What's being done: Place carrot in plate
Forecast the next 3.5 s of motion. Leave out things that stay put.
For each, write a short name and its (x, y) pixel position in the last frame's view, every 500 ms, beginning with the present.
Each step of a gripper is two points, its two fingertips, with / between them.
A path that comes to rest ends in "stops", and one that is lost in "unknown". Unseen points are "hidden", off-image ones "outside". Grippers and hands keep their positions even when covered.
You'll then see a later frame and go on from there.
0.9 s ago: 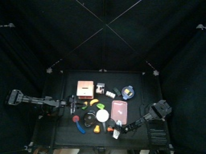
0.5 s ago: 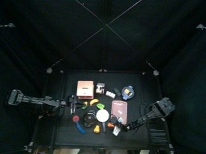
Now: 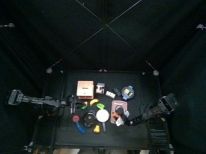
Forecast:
orange toy carrot: (116, 116) (118, 112) (120, 108) stops
robot's right gripper: (113, 117)/(117, 114) (117, 109)/(122, 107) (117, 108)/(122, 107) (116, 108)/(121, 107) (117, 108)/(121, 107) (116, 108)/(122, 106) (116, 108)/(122, 106) (117, 106)/(123, 104)

